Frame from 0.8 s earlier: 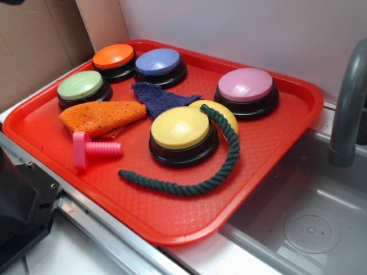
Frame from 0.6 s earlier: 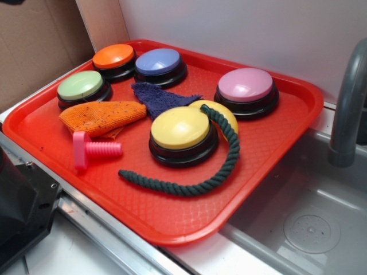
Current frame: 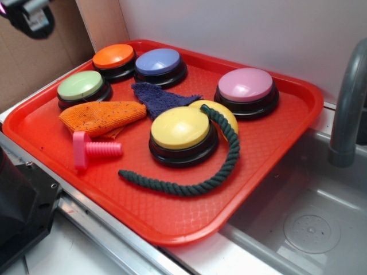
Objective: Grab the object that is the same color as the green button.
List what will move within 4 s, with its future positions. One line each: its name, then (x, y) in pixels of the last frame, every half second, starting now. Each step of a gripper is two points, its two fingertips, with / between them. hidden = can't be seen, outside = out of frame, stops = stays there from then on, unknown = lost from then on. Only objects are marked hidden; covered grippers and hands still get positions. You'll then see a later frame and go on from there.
dark green rope: (210, 184) (210, 184) (210, 184) (210, 184) (210, 184) (213, 183) (203, 170) (190, 155) (157, 72)
yellow button: (183, 136) (183, 136) (183, 136) (183, 136) (184, 136) (190, 134) stops
robot's right gripper: (26, 22)/(47, 37) (97, 82)/(109, 110) (137, 131)/(153, 164) (151, 159)/(171, 193) (161, 171)/(182, 203) (170, 183)/(189, 214) (176, 191)/(187, 207) (162, 180)/(170, 189) (119, 67)/(128, 71)

